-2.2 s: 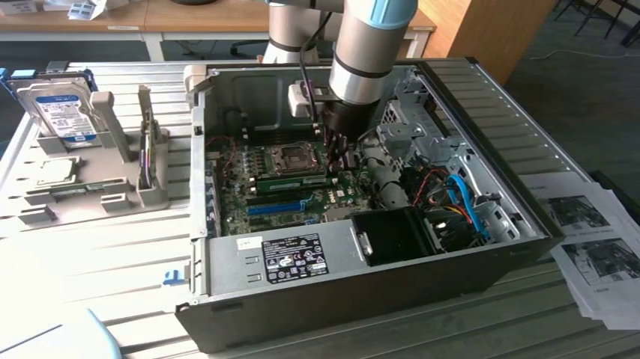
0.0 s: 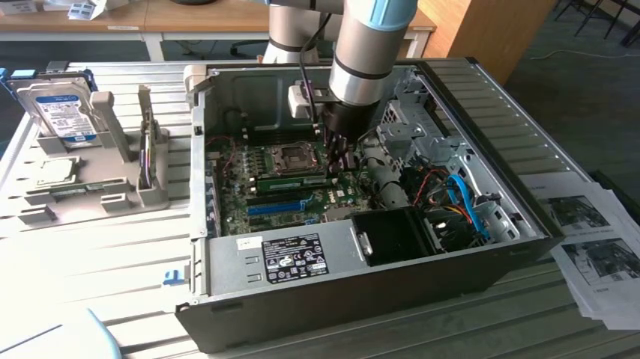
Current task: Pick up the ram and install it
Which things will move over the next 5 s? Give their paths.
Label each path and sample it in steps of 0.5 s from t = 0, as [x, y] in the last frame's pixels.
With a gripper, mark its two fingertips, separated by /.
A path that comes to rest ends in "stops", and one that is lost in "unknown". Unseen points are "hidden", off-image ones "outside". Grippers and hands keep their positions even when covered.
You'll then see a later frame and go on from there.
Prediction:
robot gripper: [328, 177]/[328, 173] [328, 176]/[328, 172] [329, 175]/[329, 171] [329, 174]/[329, 170] [330, 170]/[330, 166] [331, 164]/[331, 160] [332, 160]/[332, 156] [330, 160]/[330, 156] [329, 160]/[329, 156] [320, 161]/[320, 157] [311, 162]/[311, 158]

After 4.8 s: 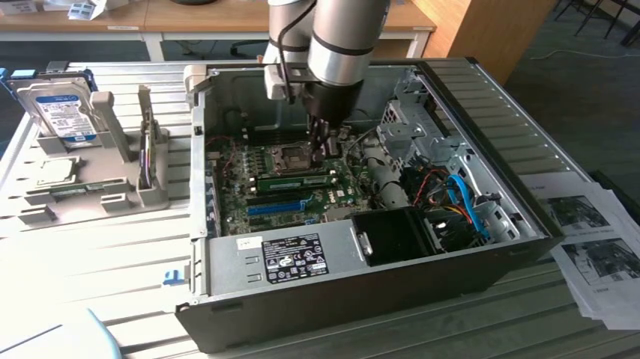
robot gripper: [314, 162]/[314, 158] [307, 163]/[307, 159] [296, 165]/[296, 161] [288, 166]/[288, 162] [281, 168]/[281, 164] [277, 169]/[277, 165] [271, 170]/[271, 166] [267, 171]/[267, 167] stops

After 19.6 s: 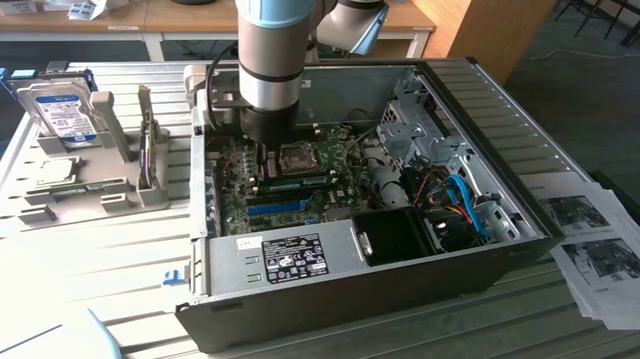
robot gripper: [262, 182]/[262, 178] [262, 183]/[262, 179] [262, 183]/[262, 179] [262, 183]/[262, 179] [262, 183]/[262, 179] [262, 183]/[262, 179] [262, 183]/[262, 179] [262, 182]/[262, 178] [262, 179]/[262, 175] [262, 174]/[262, 170] [262, 168]/[262, 164]

